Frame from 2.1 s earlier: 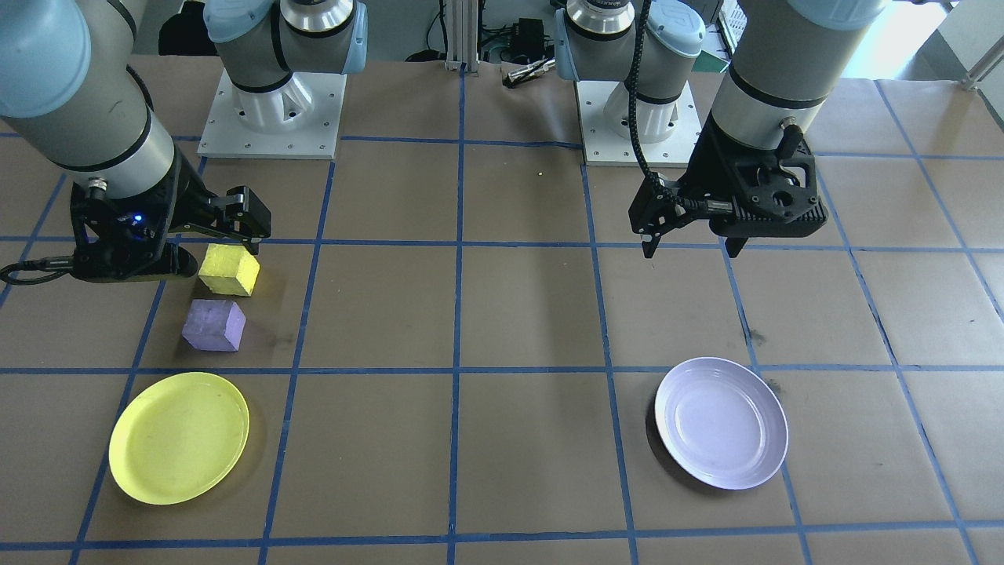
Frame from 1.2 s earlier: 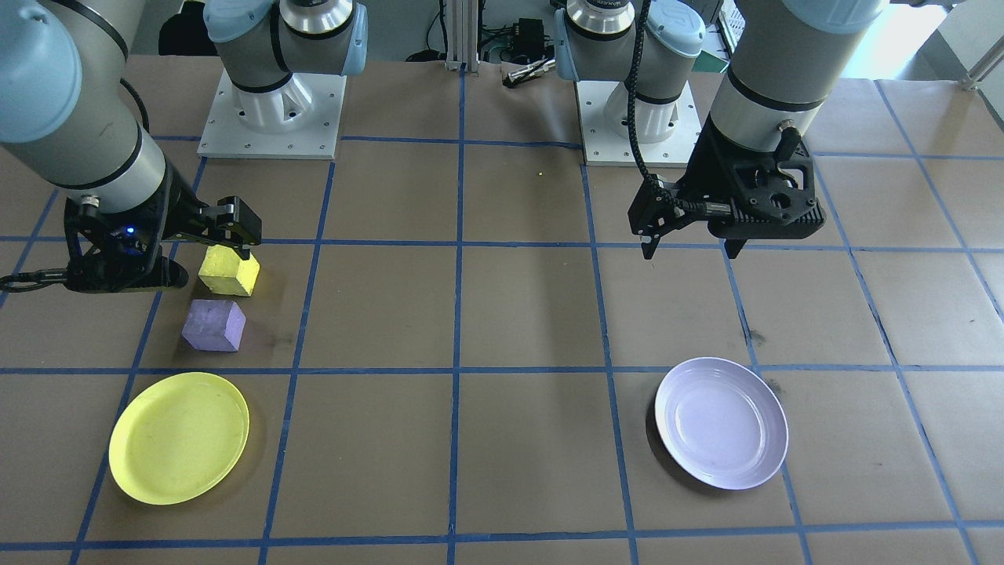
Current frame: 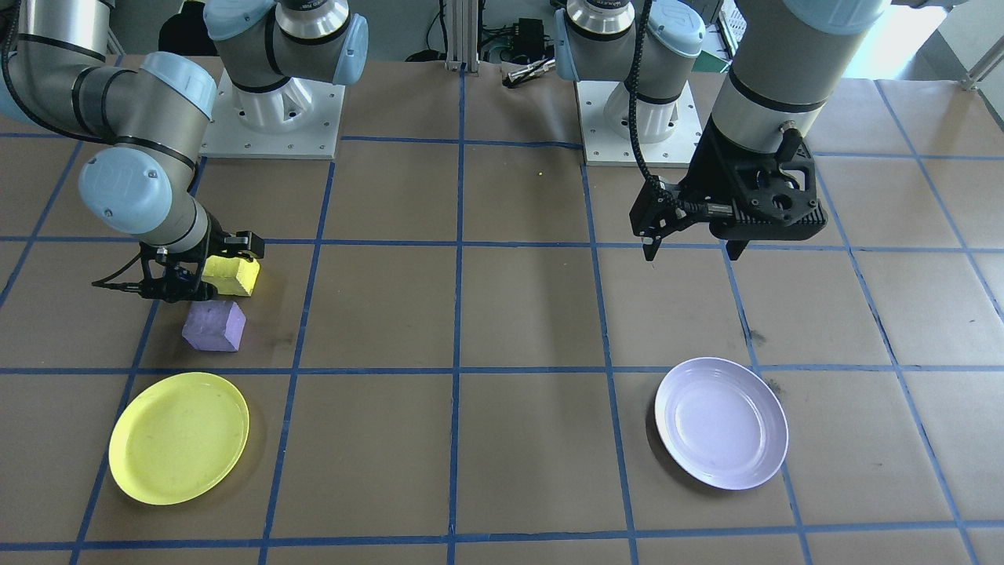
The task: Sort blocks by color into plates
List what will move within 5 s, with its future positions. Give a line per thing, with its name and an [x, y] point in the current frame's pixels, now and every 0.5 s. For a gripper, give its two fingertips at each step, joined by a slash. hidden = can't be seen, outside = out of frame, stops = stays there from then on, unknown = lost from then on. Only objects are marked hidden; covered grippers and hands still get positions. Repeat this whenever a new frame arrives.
yellow block: [229, 275] [232, 276] [229, 268] [220, 280] [194, 342] [170, 399] [171, 409] [172, 419] stops
purple block: [213, 325] [213, 325] [213, 325] [213, 325] [213, 325] [213, 325] [213, 325] [213, 325] [213, 325] [215, 327] [234, 329]
left gripper: [256, 262]/[195, 279] [259, 267]/[204, 284] [253, 258]/[202, 275] [242, 269]/[192, 287] [215, 329]/[164, 350] [192, 385]/[138, 409] [198, 387]/[135, 419] [205, 389]/[132, 429] [232, 345]/[163, 379] [243, 324]/[181, 352] [259, 321]/[205, 342]

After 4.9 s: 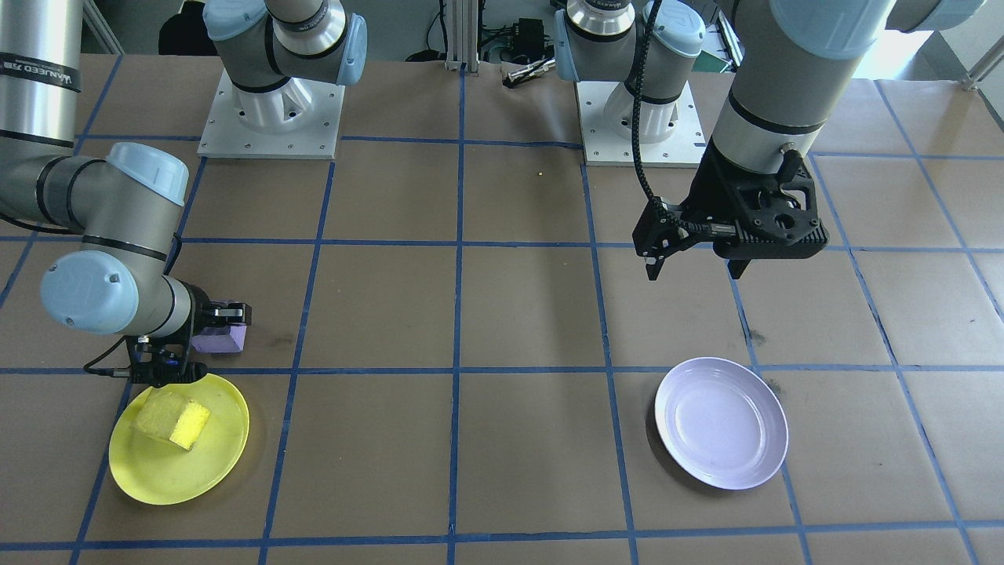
purple block: [218, 330] [317, 324] [417, 319] [512, 314] [520, 325] stops
left gripper: [243, 322]/[188, 344] [343, 319]/[290, 334] [442, 315]/[391, 325] [537, 312]/[487, 316] [540, 315]/[479, 318] [491, 296]/[421, 297] [403, 263]/[327, 260] [316, 230]/[232, 223] [303, 224]/[219, 216] stops
right gripper: [653, 279]/[736, 279] [652, 280]/[735, 279] [652, 281]/[735, 279] [651, 282]/[734, 279] [644, 281]/[723, 279] [616, 288]/[690, 288] [570, 300]/[640, 304] [525, 312]/[590, 320] [515, 317]/[575, 325] [509, 321]/[566, 330] [504, 325]/[556, 334]

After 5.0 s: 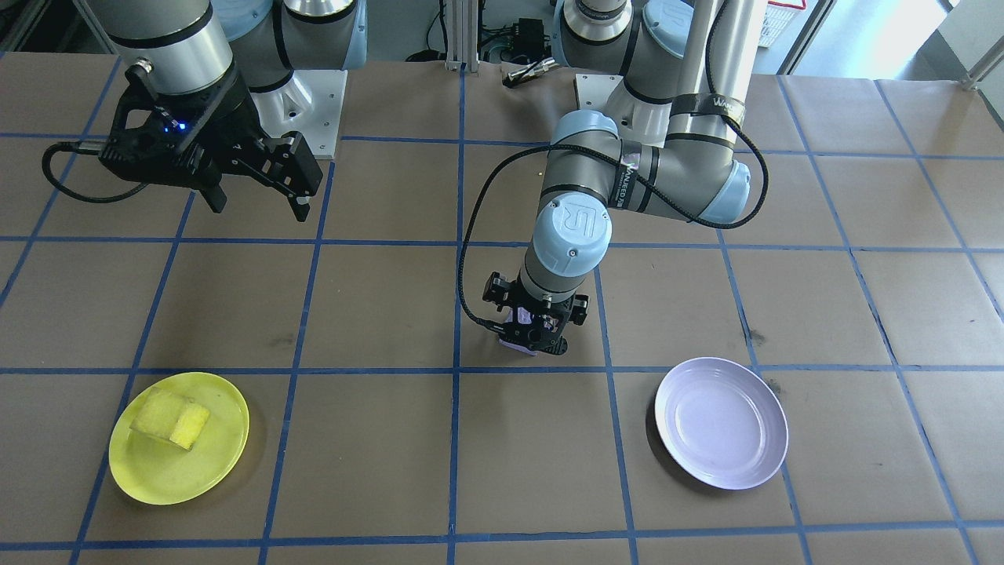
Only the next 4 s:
purple block: [524, 330] [525, 328] [584, 347] [661, 371] [704, 396] [719, 421] [725, 422] [730, 418] [733, 416]
left gripper: [301, 220]/[216, 212] [301, 220]/[218, 212] [303, 218]/[220, 211] [305, 216]/[222, 209] [306, 215]/[223, 208] [306, 214]/[224, 207] [275, 242]/[193, 234] [238, 277]/[155, 266] [215, 298]/[132, 286]
right gripper: [504, 325]/[555, 334] [506, 325]/[550, 334] [566, 342]/[610, 353] [642, 364]/[688, 377] [686, 385]/[734, 402] [703, 405]/[753, 429] [703, 369]/[765, 387] [699, 321]/[776, 332] [696, 292]/[783, 298]

